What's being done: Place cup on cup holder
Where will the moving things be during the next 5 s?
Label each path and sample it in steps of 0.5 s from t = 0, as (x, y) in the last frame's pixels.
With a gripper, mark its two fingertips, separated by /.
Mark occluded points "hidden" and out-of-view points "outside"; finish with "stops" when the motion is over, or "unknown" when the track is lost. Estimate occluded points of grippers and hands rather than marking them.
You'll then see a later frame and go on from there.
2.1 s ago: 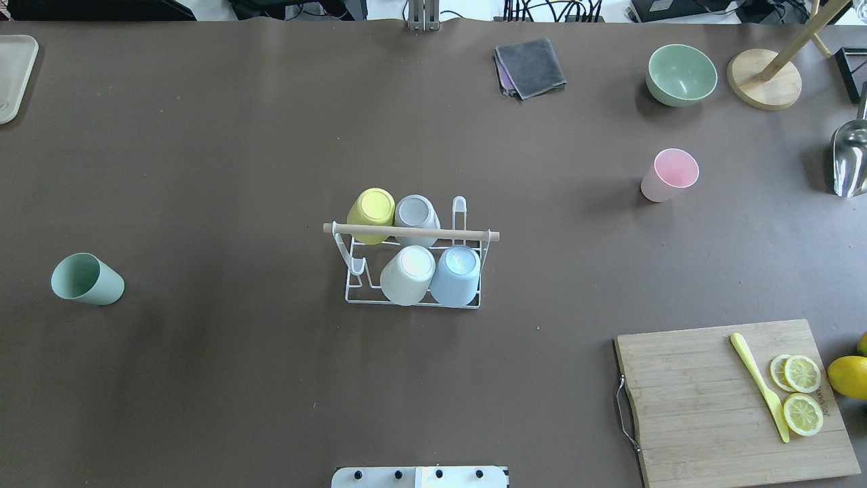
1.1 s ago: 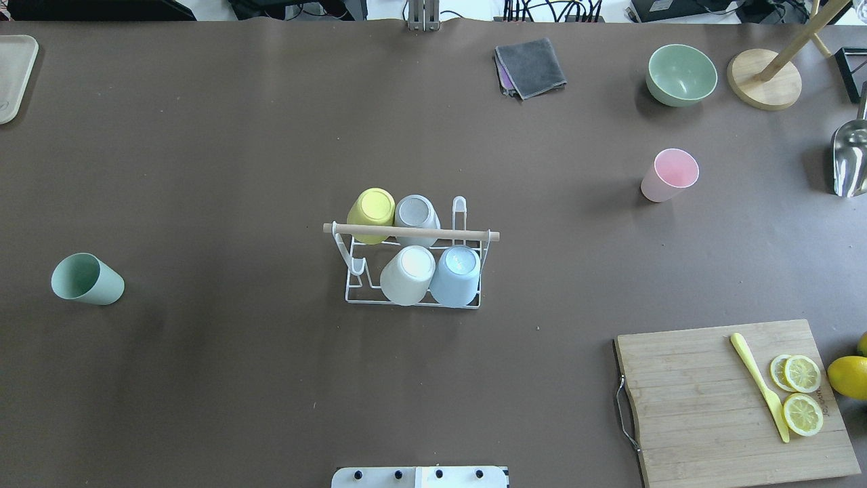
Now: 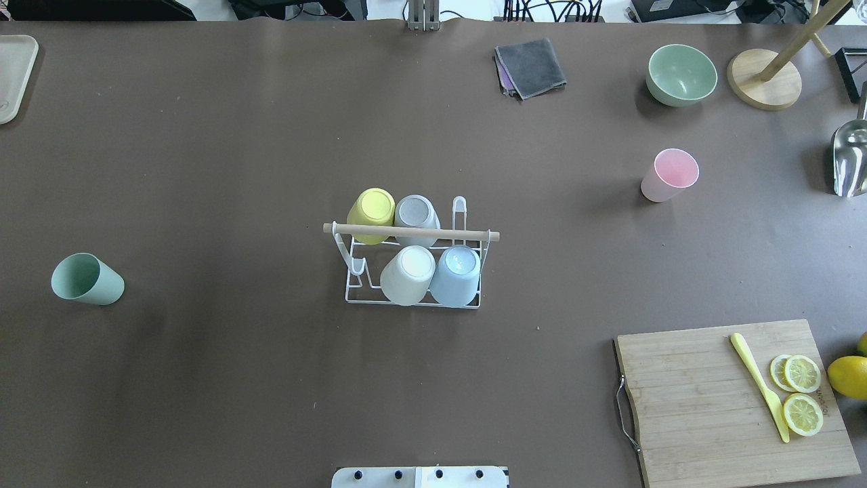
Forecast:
robot's left gripper: outside outside outside outside outside outside outside outside (30, 167)/(82, 178) (61, 194)/(111, 205) (67, 220)/(118, 227)
robot's right gripper: outside (853, 148)/outside (769, 133)/(821, 124) (718, 106)/(767, 89) (678, 102)/(720, 75) (651, 122)/(683, 88) (643, 141)/(668, 103) (639, 157)/(659, 118) (633, 176)/(649, 137) (636, 192)/(650, 153) (644, 202)/(658, 164)

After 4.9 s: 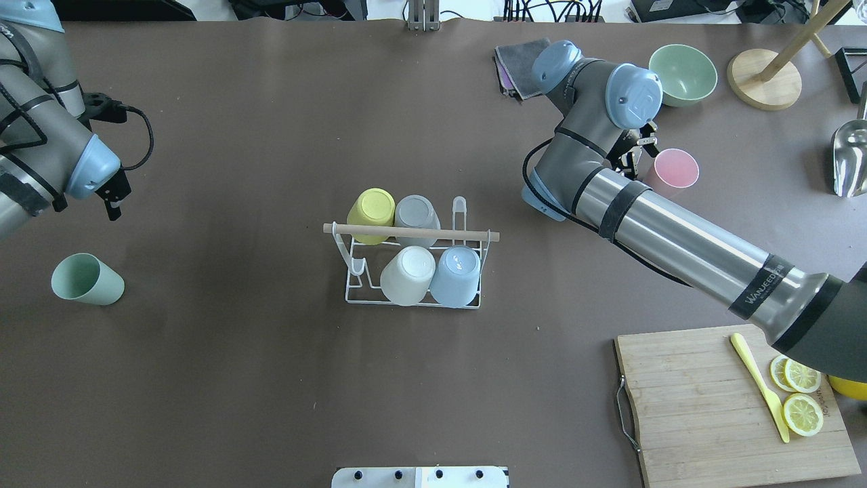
pink cup: (669, 175) (669, 175) (675, 176) (679, 177) (682, 176) (687, 175) (693, 171) (714, 156) (729, 145) hidden hidden
robot's left gripper: (65, 217)/(116, 224) (78, 242)/(127, 249) (70, 252)/(118, 259) (67, 262)/(117, 265) (69, 266)/(119, 269) (71, 272)/(121, 274) (71, 277)/(122, 279) (68, 284)/(119, 286) stops
robot's right gripper: (643, 201)/(657, 162) (650, 207)/(662, 168) (655, 211)/(668, 172) (660, 210)/(671, 172) (664, 208)/(675, 169) (669, 207)/(680, 168) (677, 207)/(687, 170) (700, 187)/(709, 156) (740, 161)/(752, 127) (745, 155)/(762, 123) (724, 150)/(744, 123)

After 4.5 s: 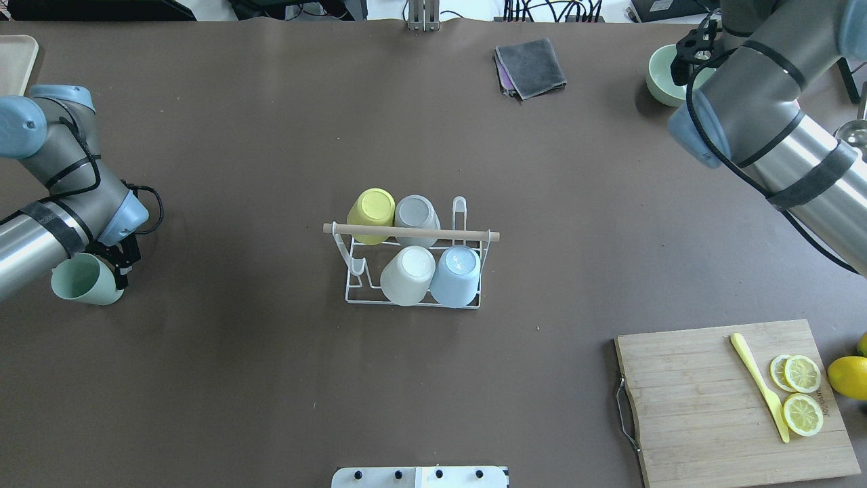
pink cup: hidden hidden (723, 127) (703, 113) (678, 85) (663, 75) (599, 61) (549, 70) (485, 99) (466, 128) (457, 154)
mint green cup: (87, 279) (87, 279) (87, 279) (85, 282) (80, 280) (64, 260) (44, 189) hidden hidden (93, 84) (129, 51)
robot's left gripper: (68, 288)/(119, 289) (69, 290)/(121, 290) (72, 292)/(121, 293) (77, 297)/(115, 298) (73, 298)/(112, 298) (54, 253)/(94, 256) (37, 194)/(75, 212) (47, 147)/(78, 173) (70, 100)/(101, 130) (102, 62)/(142, 86) (139, 25)/(181, 43)
robot's right gripper: (744, 154)/(762, 123) (723, 150)/(743, 123) (702, 151)/(716, 124) (684, 136)/(691, 104) (657, 109)/(663, 71) (634, 92)/(643, 50) (569, 78)/(585, 39) (494, 82)/(515, 50) (452, 108)/(478, 80) (430, 149)/(456, 119) (425, 168)/(450, 138)

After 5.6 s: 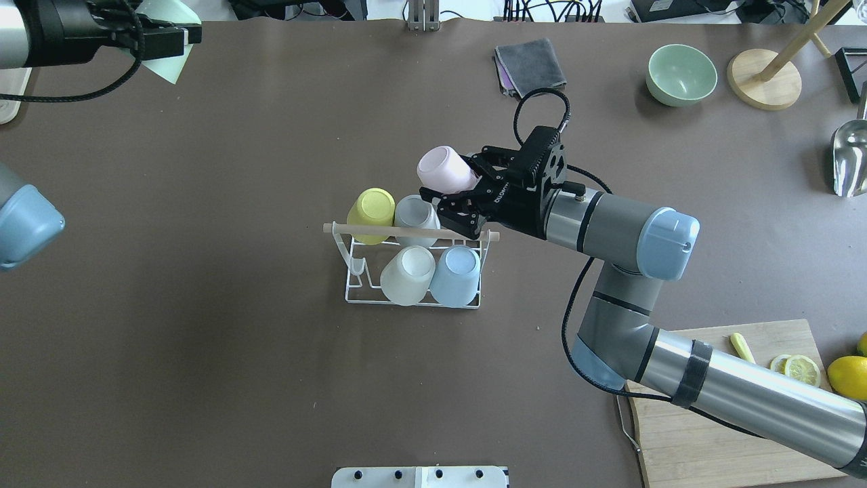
pink cup: (450, 178) (452, 176) (452, 174) (452, 174) (450, 178) (448, 185) (447, 188) (448, 187) (454, 202) (459, 214) (459, 214)
mint green cup: (168, 37) (225, 97) (267, 155) (308, 209) (332, 245) (341, 251) (350, 247) (356, 243) stops
robot's left gripper: (166, 16)/(203, 34) (229, 72)/(263, 96) (265, 124)/(300, 154) (317, 185)/(353, 214) (331, 217)/(368, 247) (338, 222)/(376, 250) (346, 217)/(384, 244) (352, 214)/(390, 241) (349, 208)/(386, 234) stops

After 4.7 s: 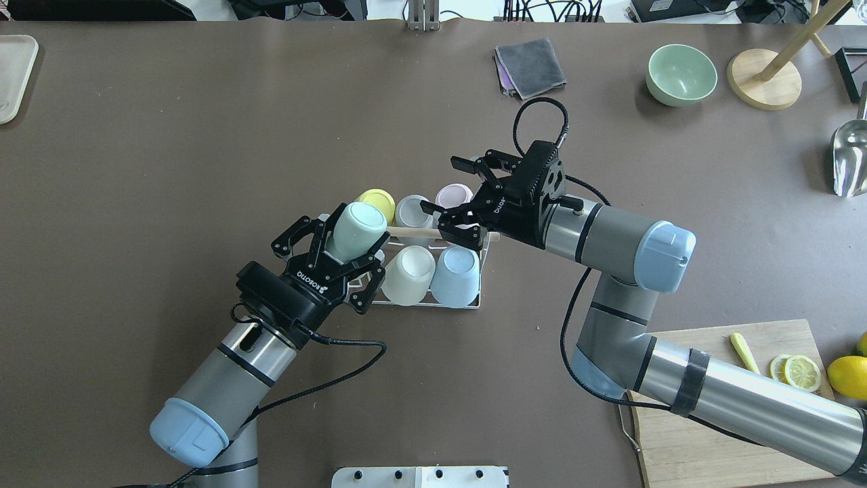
mint green cup: (354, 236) (356, 237) (358, 251) (360, 267) stops
robot's left gripper: (349, 208)/(387, 233) (351, 209)/(388, 235) (350, 210)/(387, 236) (337, 212)/(388, 247) (321, 174)/(375, 208) (312, 114)/(369, 155) (292, 120)/(343, 162) (230, 43)/(279, 80) (170, 78)/(217, 107) (69, 113)/(122, 129) outside
robot's right gripper: (420, 200)/(448, 159) (421, 194)/(449, 153) (423, 175)/(451, 135) (463, 158)/(487, 121) (499, 175)/(526, 141) (546, 189)/(579, 163) (661, 127)/(704, 109) (804, 101)/(863, 98) outside outside outside

